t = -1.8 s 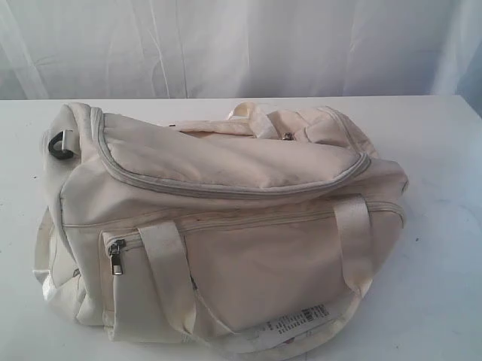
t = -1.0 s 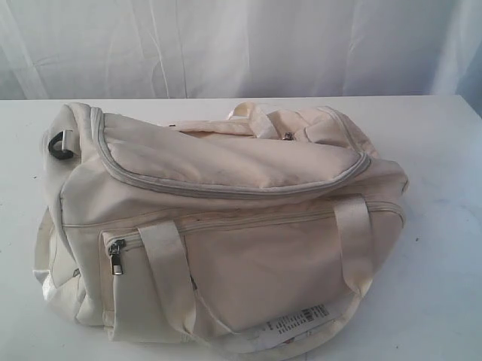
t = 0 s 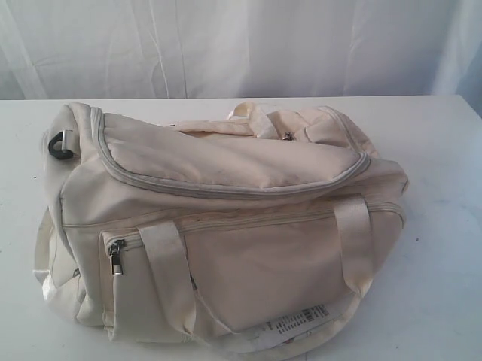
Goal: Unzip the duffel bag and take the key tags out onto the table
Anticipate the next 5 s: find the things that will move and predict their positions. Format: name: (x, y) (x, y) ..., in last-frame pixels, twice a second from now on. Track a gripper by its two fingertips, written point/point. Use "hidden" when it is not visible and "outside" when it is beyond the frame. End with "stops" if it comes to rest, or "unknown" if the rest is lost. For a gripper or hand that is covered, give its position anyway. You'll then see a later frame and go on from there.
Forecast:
cream duffel bag: (217, 224) (217, 224) (217, 224) (217, 224) (217, 224) (217, 225) (217, 228) (231, 239) (261, 254) (259, 258) (258, 260)
robot's left gripper: outside outside (84, 65)/(86, 69) (105, 105)/(137, 138) (98, 123)/(133, 134) (113, 145)/(145, 146) (138, 200)/(143, 201) (160, 247)/(163, 248) (165, 265)/(176, 278) (151, 218)/(170, 238) (183, 150)/(202, 150)
robot's right gripper: outside outside outside outside (392, 119)/(392, 119) (321, 109)/(359, 115) (325, 150)/(365, 145) (359, 167)/(364, 165) (393, 171)/(399, 169) (400, 213)/(406, 211) (394, 206)/(401, 204)

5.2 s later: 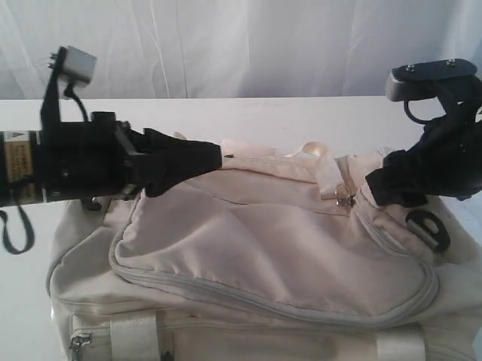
robot's left gripper: (218, 159)/(241, 158) (306, 157)/(336, 153) (337, 188)/(367, 186) (330, 199)/(360, 196) (342, 198)/(362, 194) (353, 192)/(375, 188) (355, 202)/(377, 200) (333, 218)/(359, 214) (330, 224)/(357, 221) (339, 228)/(359, 227) (345, 230)/(353, 231)
robot's right gripper: (374, 198)/(413, 187) (347, 179)/(401, 170) (365, 177)/(373, 176) (367, 176)/(373, 175) (367, 174)/(373, 173) (367, 173)/(373, 173) (367, 172)/(373, 171) (367, 172)/(373, 171) (367, 171)/(373, 170) stops

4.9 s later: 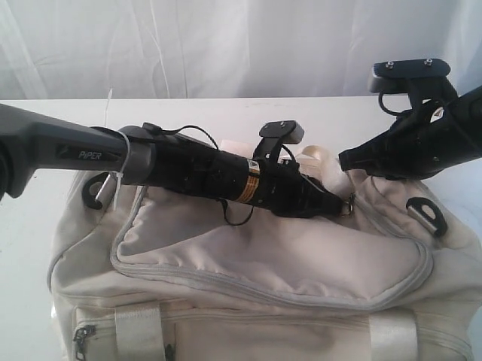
cream duffel bag: (261, 259) (261, 258) (261, 257) (261, 253) (262, 249) (262, 246) stops
robot's left gripper: (344, 231)/(355, 232) (338, 211)/(339, 211) (332, 189)/(333, 189) (323, 159)/(324, 158) (319, 124)/(320, 124) (319, 122)/(320, 122) (319, 122)/(320, 122) (319, 122)/(320, 122) (319, 121)/(320, 120) (319, 121)/(320, 120) (320, 113)/(322, 113)
robot's right gripper: (367, 168)/(373, 167) (367, 166)/(373, 166) (372, 166)/(378, 164) (342, 143)/(380, 114) (335, 159)/(361, 128) (333, 192)/(334, 143) (332, 175)/(332, 147) (363, 160)/(367, 130) (384, 204)/(389, 172) (378, 287)/(382, 252) (383, 285)/(393, 251)

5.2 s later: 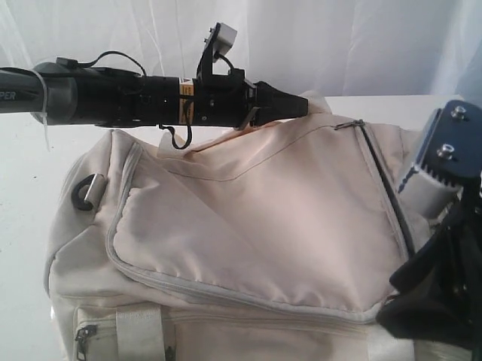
robot's left gripper: (321, 106)/(322, 105) (322, 108)/(324, 106) (311, 117)/(330, 113) (297, 227)/(318, 229) (328, 358)/outside (369, 345)/outside outside (437, 346)/outside (435, 333)/outside (444, 334)/outside outside
robot's right gripper: (386, 326)/(396, 290) outside/(368, 345) (341, 330)/(354, 297) (345, 321)/(359, 290) (350, 340)/(364, 308) (337, 304)/(366, 254) (469, 235)/outside (476, 209)/outside stops

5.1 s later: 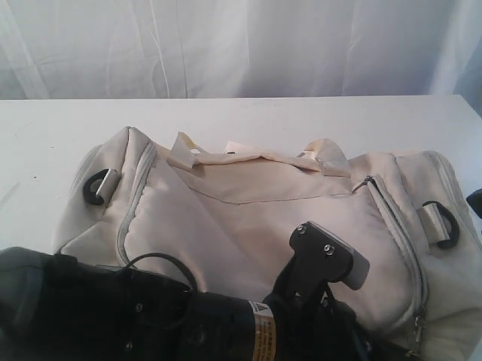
robot's left gripper: outside (458, 357)/outside outside outside outside outside outside outside outside outside (230, 354)/(234, 357)
robot's right gripper: (474, 206)/outside (435, 228)/outside (415, 251)/(465, 227) (418, 248)/(447, 235) (387, 259)/(433, 244) (372, 265)/(418, 254) (366, 285)/(409, 274) (397, 266)/(399, 265) (387, 243)/(390, 243) (385, 230)/(387, 230) (387, 225)/(390, 225)

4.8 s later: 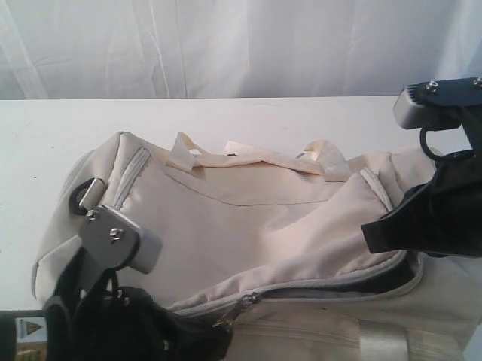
cream duffel bag: (258, 254) (258, 254) (257, 254) (251, 253) (246, 253) (247, 253) (247, 253) (247, 252) (247, 250) stops
robot's left gripper: (261, 352)/(265, 356) (178, 333)/(181, 335) (101, 295)/(104, 295) (15, 249)/(18, 249) (7, 232)/(11, 233) (16, 221)/(20, 223) (19, 218)/(22, 222) (14, 209)/(18, 212) outside (46, 152)/(52, 154) (61, 145)/(67, 147)
robot's right gripper: (387, 229)/(389, 228) (389, 222)/(391, 222) (390, 221)/(392, 221) (383, 216)/(385, 216) (396, 232)/(413, 213) (283, 223)/(306, 153) (133, 239)/(157, 176) (81, 222)/(82, 220) (72, 237)/(73, 235) (73, 246)/(73, 244) (81, 252)/(81, 250)

